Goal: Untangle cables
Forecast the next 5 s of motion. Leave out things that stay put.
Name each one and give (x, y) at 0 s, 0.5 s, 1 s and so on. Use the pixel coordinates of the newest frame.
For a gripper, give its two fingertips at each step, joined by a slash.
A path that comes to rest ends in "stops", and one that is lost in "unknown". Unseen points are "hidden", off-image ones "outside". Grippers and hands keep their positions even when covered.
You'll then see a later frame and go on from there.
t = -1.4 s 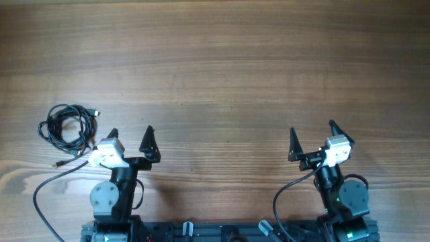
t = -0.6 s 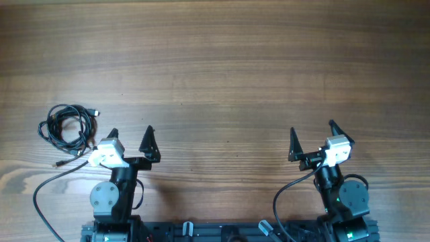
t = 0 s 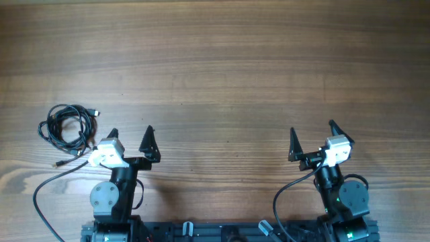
robot's left gripper: (116, 129)/(149, 127) (116, 129)/(149, 127) (116, 129)/(149, 127) (116, 129)/(149, 127) (116, 129)/(149, 127) (116, 129)/(149, 127) (116, 129)/(149, 127) (114, 125)/(142, 121) (97, 119)/(129, 114) (128, 99)/(158, 90) (156, 101)/(157, 101)

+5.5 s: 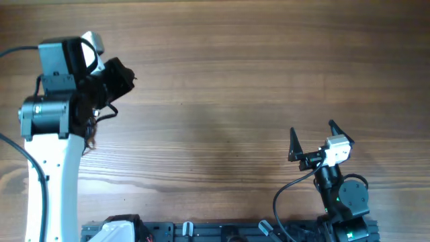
robot's left gripper: (130, 74)/(132, 73) (120, 99)/(149, 79) (121, 100)/(150, 81) (121, 99)/(150, 80) (116, 95)/(146, 76) (91, 115)/(119, 94) (87, 143)/(93, 136) (86, 142)/(92, 136) (99, 134)/(103, 130) (88, 123)/(93, 117) (73, 131)/(77, 126)

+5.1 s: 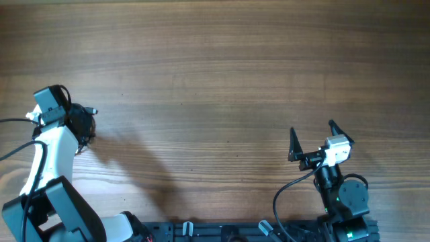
large black cable bundle: (69, 128) (70, 128) (71, 128) (105, 117) (128, 119) (142, 118) (151, 113) (159, 111) (159, 110) stops
thin black USB cable: (69, 133) (71, 133) (72, 133) (106, 121) (130, 122) (144, 120) (153, 115) (161, 112) stops
robot's left gripper: (73, 131)/(77, 125) (81, 131)/(81, 130) (82, 131)/(82, 131) (100, 103)/(100, 103) (124, 121)/(124, 121) (132, 116)/(132, 116) (140, 109)/(140, 109) (146, 107)/(146, 107) (147, 108)/(147, 108) (147, 103)/(147, 103) (147, 103)/(147, 103)
robot's right gripper: (293, 129)/(329, 122) (293, 129)/(329, 122) (293, 129)/(329, 122) (293, 129)/(329, 122) (293, 129)/(329, 122) (293, 129)/(329, 122) (293, 128)/(330, 119) (288, 123)/(325, 103) (232, 104)/(246, 92) (179, 118)/(187, 122) (159, 115)/(168, 122)

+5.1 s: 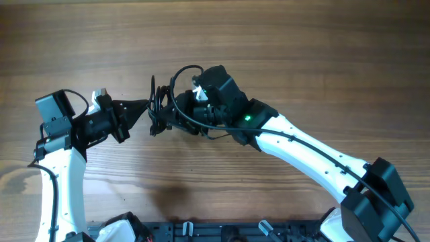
large black cable bundle: (159, 108) (158, 108) (158, 108) (158, 106) (174, 109) (194, 117) (189, 124) (187, 123) (188, 124) (188, 126) (186, 130)
thin black USB cable: (161, 110) (160, 110) (160, 110) (160, 109) (177, 112) (197, 119) (193, 126) (192, 126) (192, 127) (192, 128) (190, 132)
robot's left gripper: (147, 103)/(147, 103) (147, 103)/(147, 103) (147, 103)/(147, 103) (147, 103)/(147, 103) (146, 104)/(146, 104) (155, 122)/(156, 110) (177, 129)/(180, 118) (175, 129)/(177, 120) (175, 131)/(176, 117) (178, 130)/(178, 120) (174, 131)/(176, 118)
robot's right gripper: (160, 113)/(168, 120) (158, 111)/(164, 118) (160, 111)/(163, 115) (162, 115)/(163, 115) (201, 110)/(201, 111) (206, 104)/(206, 104) (182, 110)/(182, 110) (182, 107)/(183, 107) (182, 107)/(182, 107) (182, 107)/(182, 107) (191, 110)/(195, 111)

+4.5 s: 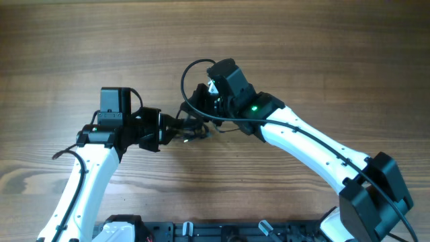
large black cable bundle: (188, 126) (186, 130) (183, 137) (180, 149) (178, 148) (176, 148) (176, 146) (176, 144) (175, 135) (176, 136) (177, 139)
thin black USB cable: (192, 128) (190, 132) (187, 138) (183, 149) (181, 149) (179, 149) (179, 148) (179, 145) (178, 137) (179, 137) (181, 141)
robot's left gripper: (178, 130)/(178, 120) (174, 131)/(176, 118) (167, 135)/(171, 123) (161, 156)/(172, 137) (160, 162)/(173, 147) (157, 155)/(168, 144) (157, 157)/(168, 145) (162, 156)/(172, 146) (164, 152)/(167, 148) (161, 152)/(163, 151) (154, 162)/(174, 147)
robot's right gripper: (182, 107)/(182, 107) (191, 110)/(195, 111) (207, 126)/(216, 127) (195, 133)/(206, 131) (194, 143)/(205, 135) (181, 166)/(191, 150) (187, 163)/(192, 153) (190, 158)/(191, 158) (189, 131)/(189, 131) (226, 82)/(226, 82) (204, 130)/(212, 123)

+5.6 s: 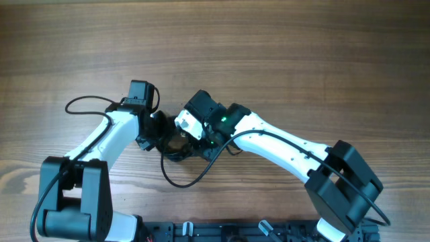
large black cable bundle: (175, 138) (177, 135) (177, 133) (178, 129) (180, 127) (176, 127) (167, 123) (155, 108) (155, 124) (156, 127) (159, 134)
thin black USB cable: (179, 139) (179, 137) (181, 135) (191, 127) (212, 118) (221, 119) (213, 123) (218, 121) (233, 126) stops
robot's left gripper: (159, 142)/(173, 132) (160, 138)/(165, 135) (160, 138)/(165, 135) (166, 137)/(168, 136) (167, 141)/(168, 140) (167, 140)/(167, 140) (159, 138)/(159, 138) (141, 117)/(141, 117) (141, 137)/(141, 136) stops
robot's right gripper: (195, 153)/(202, 140) (188, 148)/(195, 135) (193, 143)/(193, 143) (199, 116)/(199, 115) (233, 86)/(233, 86) (246, 102)/(246, 102) (229, 99)/(229, 99) (232, 97)/(232, 97) (257, 112)/(257, 112) (249, 108)/(272, 110) (202, 125)/(226, 110)

